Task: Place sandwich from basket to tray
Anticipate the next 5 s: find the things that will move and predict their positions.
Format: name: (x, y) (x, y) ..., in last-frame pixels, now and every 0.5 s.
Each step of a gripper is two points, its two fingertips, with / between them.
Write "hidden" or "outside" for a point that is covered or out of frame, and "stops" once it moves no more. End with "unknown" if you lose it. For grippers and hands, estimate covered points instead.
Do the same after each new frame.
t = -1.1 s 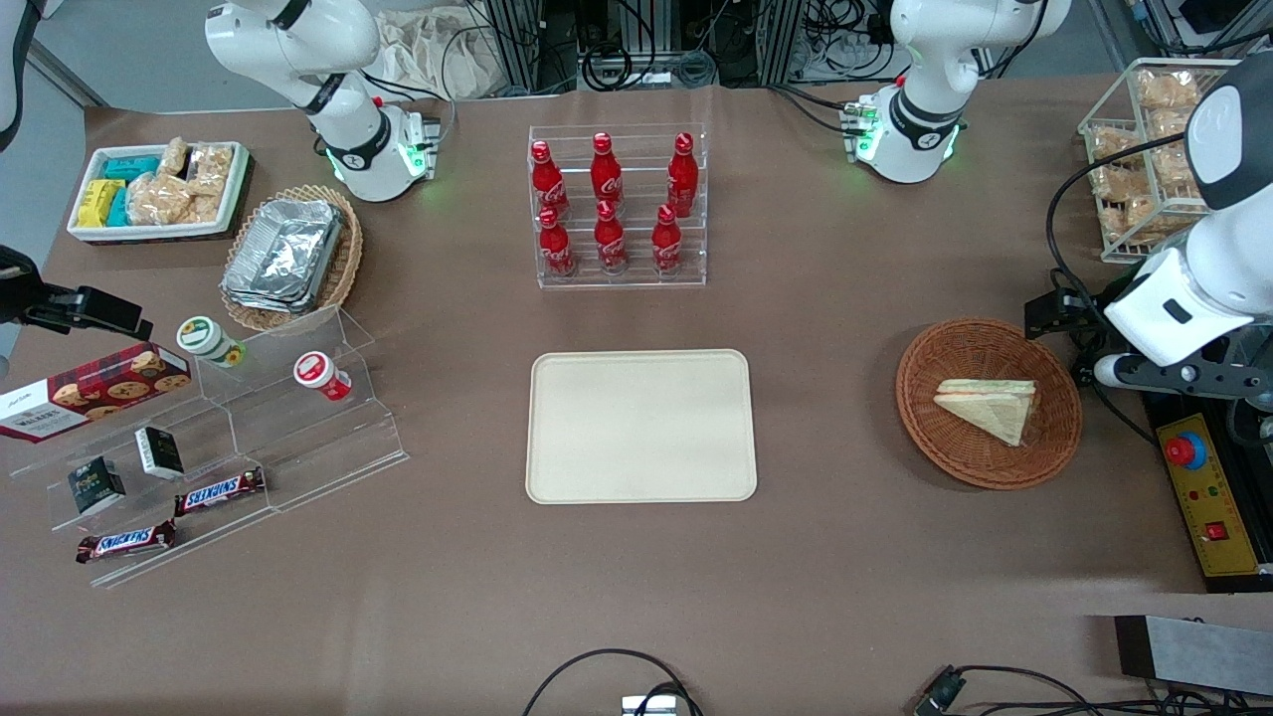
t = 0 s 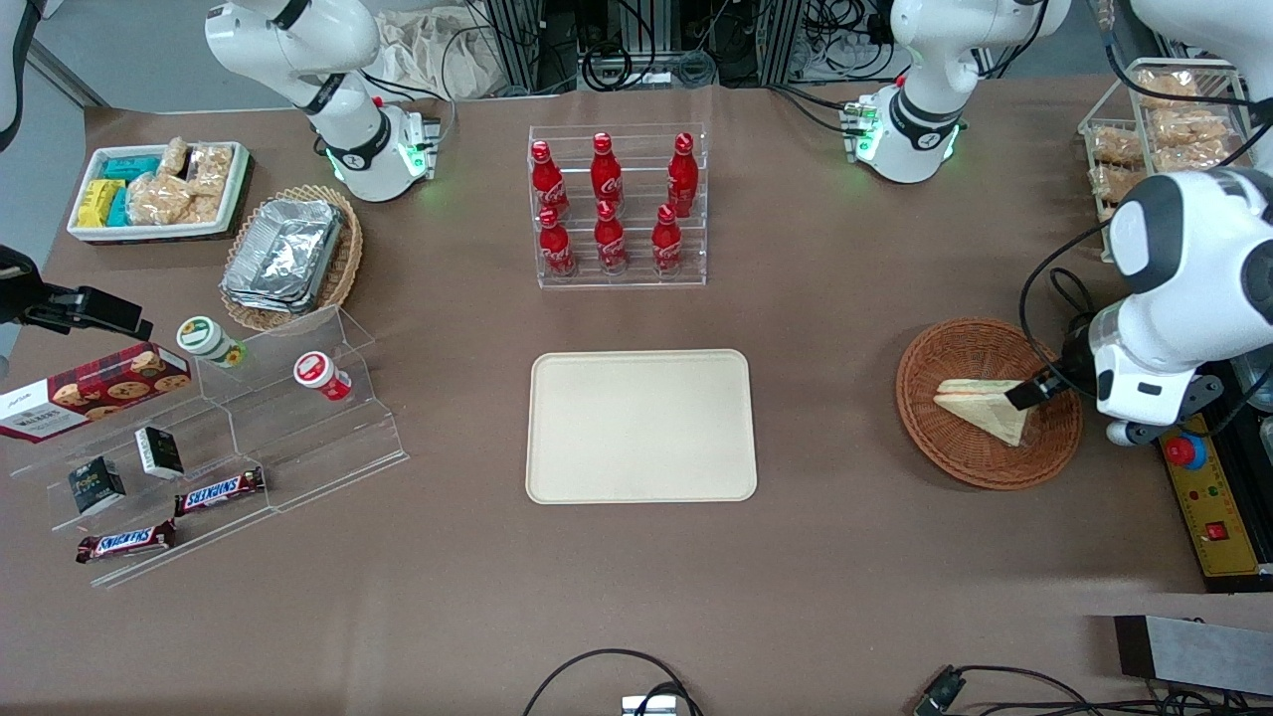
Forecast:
wrapped triangular sandwich: (993, 406) (993, 406) (993, 402) (993, 406) (993, 406) (990, 409) (986, 414) (941, 411) (874, 406) (762, 408) hidden
gripper: (1012, 398)/(1063, 366) (996, 424)/(1032, 384) (1005, 419)/(1037, 378) (1014, 428)/(1046, 384) (997, 420)/(1028, 377) (994, 434)/(1017, 396) (1000, 433)/(1011, 415) (1001, 436)/(1011, 426) (879, 415)/(894, 411) (744, 424)/(758, 423) (721, 439)/(733, 439)

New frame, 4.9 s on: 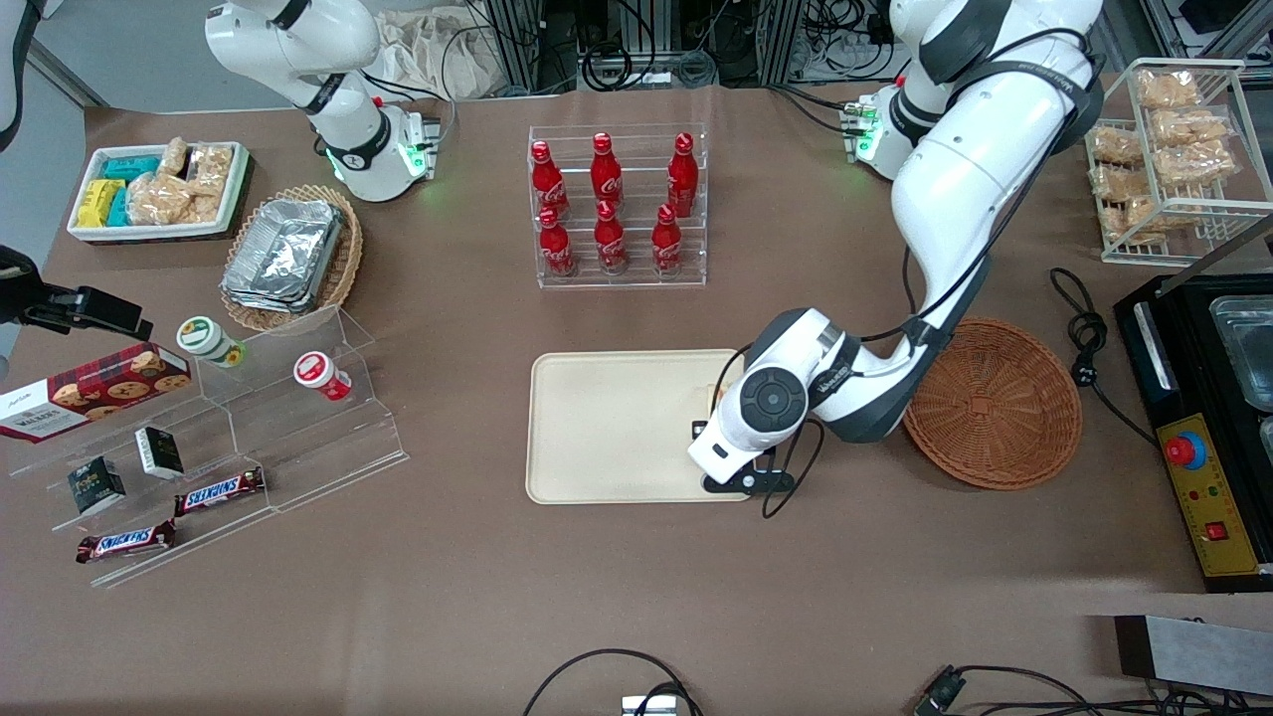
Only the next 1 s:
gripper: (722, 438)/(735, 437) (716, 444)/(744, 443) (775, 454)/(838, 444)

